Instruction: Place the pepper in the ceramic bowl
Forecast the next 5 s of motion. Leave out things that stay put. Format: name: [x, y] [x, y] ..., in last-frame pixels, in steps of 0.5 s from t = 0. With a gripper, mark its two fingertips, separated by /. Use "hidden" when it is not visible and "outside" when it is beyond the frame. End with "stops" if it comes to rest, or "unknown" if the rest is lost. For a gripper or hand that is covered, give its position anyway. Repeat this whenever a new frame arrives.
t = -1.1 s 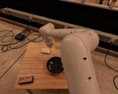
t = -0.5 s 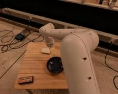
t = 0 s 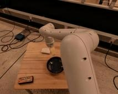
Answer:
robot's right gripper: [53, 56]/[48, 48] [53, 56]/[48, 48] [53, 56]/[48, 48] [53, 56]/[48, 48] [57, 57]/[53, 48] [60, 58]/[58, 49] [65, 58]/[65, 49] [69, 59]/[70, 50] [70, 60]/[72, 51] [70, 60]/[74, 51] [69, 61]/[74, 53]

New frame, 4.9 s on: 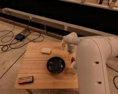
red pepper: [73, 60] [73, 60] [73, 60] [74, 60] [75, 61] [75, 58] [71, 54] [65, 51] [58, 53] [56, 57] [56, 58]
robot's right gripper: [70, 61]/[74, 52] [69, 63]/[74, 55] [70, 64]/[75, 56] [71, 63]/[74, 58] [72, 61]/[73, 60] [71, 57]/[72, 57] [67, 52]/[68, 52] [59, 50]/[59, 50] [51, 54]/[51, 53] [51, 56]/[51, 56] [50, 60]/[50, 55]

